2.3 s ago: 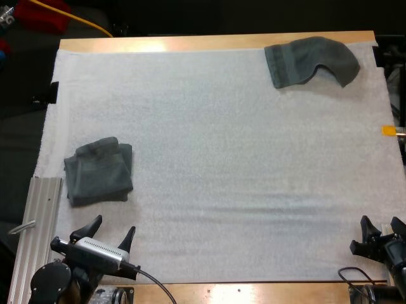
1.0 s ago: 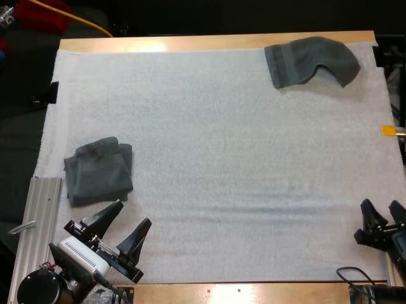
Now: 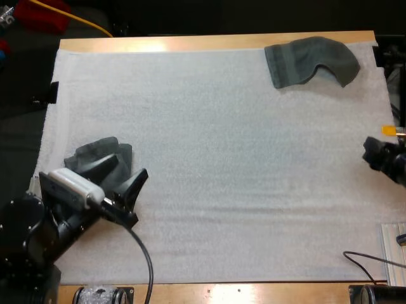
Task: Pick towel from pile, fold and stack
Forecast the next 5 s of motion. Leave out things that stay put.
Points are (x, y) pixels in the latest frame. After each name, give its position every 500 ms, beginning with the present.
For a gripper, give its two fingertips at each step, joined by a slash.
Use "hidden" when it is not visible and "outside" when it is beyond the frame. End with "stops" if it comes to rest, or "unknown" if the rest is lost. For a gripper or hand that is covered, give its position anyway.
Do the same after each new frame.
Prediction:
dark grey towel: (311, 61) (311, 61) (311, 61) (311, 61) (311, 61) (311, 61) (311, 61) (311, 61) (309, 61) (296, 74) (275, 106)
robot's left gripper: (121, 160)/(145, 171) (145, 166)/(171, 177) (163, 176)/(188, 192) (162, 179)/(187, 195) (162, 179)/(187, 195) (162, 180)/(188, 195) (169, 185)/(192, 202) (173, 188)/(195, 206) (176, 194)/(197, 213) stops
robot's right gripper: (370, 142)/(401, 141) (363, 110)/(392, 109) (358, 98)/(386, 97) (356, 89)/(384, 78) (306, 93)/(329, 81) (295, 71)/(319, 68) (300, 65)/(322, 67) (299, 54)/(318, 59) (306, 64)/(306, 65) (296, 54)/(296, 54) (285, 55)/(285, 54)

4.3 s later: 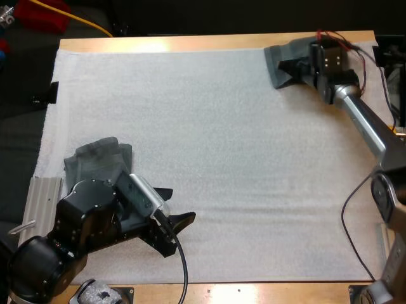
dark grey towel: (305, 61) (283, 93) (262, 125) (241, 153) (226, 166) (224, 174) stops
robot's left gripper: (176, 197)/(197, 215) (176, 196)/(197, 214) (176, 197)/(197, 215) (169, 213)/(190, 230) (169, 214)/(190, 230) (170, 215)/(191, 232) (172, 218)/(193, 234) (168, 226)/(189, 242) (159, 235)/(180, 252) stops
robot's right gripper: (302, 57)/(302, 57) (294, 46)/(294, 46) (265, 80)/(265, 80) (227, 127)/(228, 126) (225, 166)/(226, 166) (246, 205)/(258, 189) (256, 214)/(283, 183) (269, 223)/(302, 194) (248, 229)/(283, 211) (237, 221)/(268, 217) (226, 219)/(256, 216)

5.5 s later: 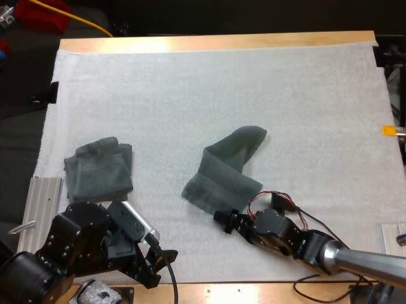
dark grey towel: (225, 175) (225, 175) (224, 175) (223, 174) (223, 174) (225, 172) (236, 165) (264, 167) (309, 160) (279, 183) (265, 182)
robot's left gripper: (157, 236)/(179, 252) (157, 236)/(179, 252) (157, 236)/(179, 252) (157, 237)/(179, 252) (157, 237)/(179, 252) (157, 237)/(179, 252) (157, 236)/(178, 252) (153, 233)/(176, 248) (148, 226)/(171, 242) (148, 226)/(171, 242) (144, 227)/(168, 243)
robot's right gripper: (216, 217)/(244, 215) (211, 213)/(238, 213) (226, 216)/(237, 216) (234, 216)/(235, 216) (231, 213)/(232, 212) (231, 200)/(232, 200) (230, 153)/(231, 152) (268, 112)/(269, 111) (323, 82)/(324, 81) (278, 153)/(278, 152) (234, 156)/(235, 155)

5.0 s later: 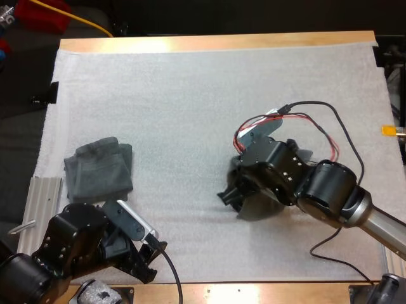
dark grey towel: (265, 182) (192, 178) (189, 180) (209, 183) (213, 185) stops
robot's left gripper: (144, 227)/(168, 243) (144, 227)/(168, 243) (144, 227)/(168, 243) (144, 227)/(168, 243) (153, 232)/(177, 251) (168, 231)/(188, 253) (175, 221)/(197, 238) (189, 217)/(212, 236) (211, 223)/(231, 246) (214, 213)/(235, 236) (206, 209)/(225, 232)
robot's right gripper: (234, 156)/(235, 155) (195, 142)/(196, 141) (200, 153)/(201, 151) (253, 167)/(254, 166) (277, 172)/(278, 172) (280, 165)/(280, 164) (277, 166)/(278, 166) (276, 167)/(276, 167) (276, 167)/(276, 167) (284, 164)/(285, 163) (284, 164)/(285, 163)

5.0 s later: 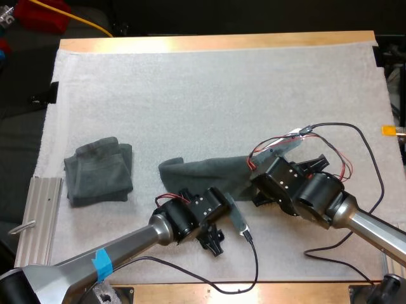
dark grey towel: (214, 183) (214, 183) (214, 183) (214, 183) (214, 183) (214, 183) (214, 183) (213, 183) (213, 182) (218, 187) (225, 192)
robot's left gripper: (206, 209)/(225, 232) (210, 216)/(228, 238) (213, 216)/(229, 236) (222, 217)/(229, 225) (219, 213)/(233, 231) (219, 213)/(231, 227) (213, 211)/(224, 223) (219, 217)/(222, 221) (212, 216)/(214, 217) (200, 187)/(201, 189) (193, 181)/(195, 183)
robot's right gripper: (284, 164)/(285, 163) (284, 164)/(285, 163) (284, 164)/(285, 163) (284, 164)/(285, 163) (283, 165)/(284, 164) (284, 169)/(285, 168) (284, 169)/(285, 168) (284, 169)/(285, 168) (284, 169)/(285, 168) (289, 157)/(290, 156) (293, 174)/(294, 173)

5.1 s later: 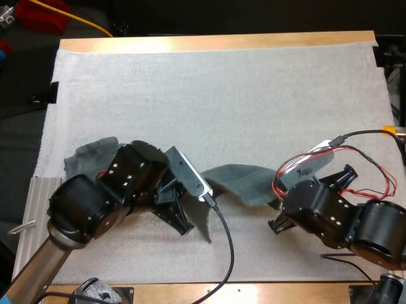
dark grey towel: (226, 193) (229, 207) (232, 221) (229, 216) (226, 205) (222, 194) (221, 187) (220, 183) (218, 179) stops
robot's left gripper: (189, 187)/(191, 189) (191, 216)/(193, 218) (182, 221)/(184, 223) (179, 207)/(181, 209) (182, 189)/(184, 191) (181, 163)/(183, 165) (176, 146)/(179, 146) (179, 143)/(182, 144) (166, 132)/(177, 136) (151, 132)/(178, 141) (143, 138)/(173, 146)
robot's right gripper: (292, 177)/(293, 176) (292, 200)/(293, 199) (290, 217)/(291, 216) (294, 200)/(295, 199) (286, 176)/(287, 175) (282, 166)/(283, 166) (270, 149)/(271, 148) (266, 139)/(267, 139) (258, 129)/(260, 128) (244, 128)/(276, 113) (256, 136)/(290, 118)

